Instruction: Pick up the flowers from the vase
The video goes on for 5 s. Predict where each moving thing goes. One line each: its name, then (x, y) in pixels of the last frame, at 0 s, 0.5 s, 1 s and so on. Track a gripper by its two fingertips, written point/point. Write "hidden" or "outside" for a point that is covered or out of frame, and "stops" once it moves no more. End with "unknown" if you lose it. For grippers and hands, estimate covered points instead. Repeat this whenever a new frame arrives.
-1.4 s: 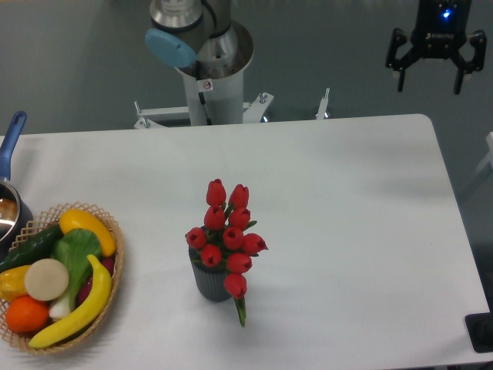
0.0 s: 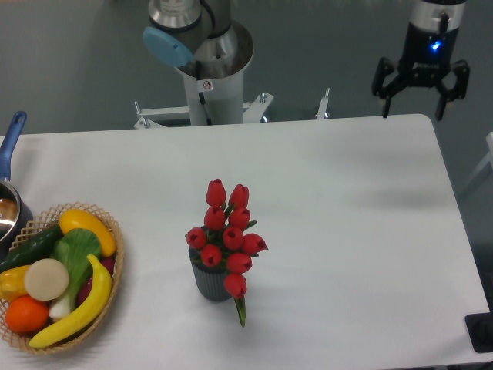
red tulip bouquet: (226, 241) (226, 241) (226, 241) (226, 241) (226, 241) (226, 241) (226, 241) (226, 241) (223, 242) (216, 247) (209, 249)
gripper: (436, 115)/(386, 114) (406, 147)/(356, 142) (342, 190)/(296, 172) (296, 204)/(256, 179) (283, 218)/(244, 190) (263, 237)/(227, 206) (255, 244)/(220, 211) (245, 255)/(212, 220) (242, 256)/(208, 221) (230, 252)/(212, 233) (230, 250)/(214, 233)

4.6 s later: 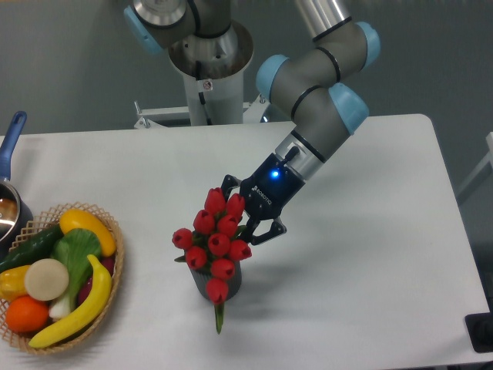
red tulip bouquet: (214, 248) (208, 250) (207, 248) (206, 243) (209, 224) (221, 212) (230, 203) (230, 191) (235, 179) (259, 168) (311, 158)
gripper: (230, 251)/(214, 234) (229, 249)/(212, 232) (224, 247)/(212, 233) (223, 241)/(211, 229) (223, 225)/(210, 212) (238, 216)/(224, 203) (245, 211)/(230, 198) (244, 200)/(229, 187) (248, 190)/(232, 176) (266, 181)/(248, 167) (318, 170)/(299, 157)

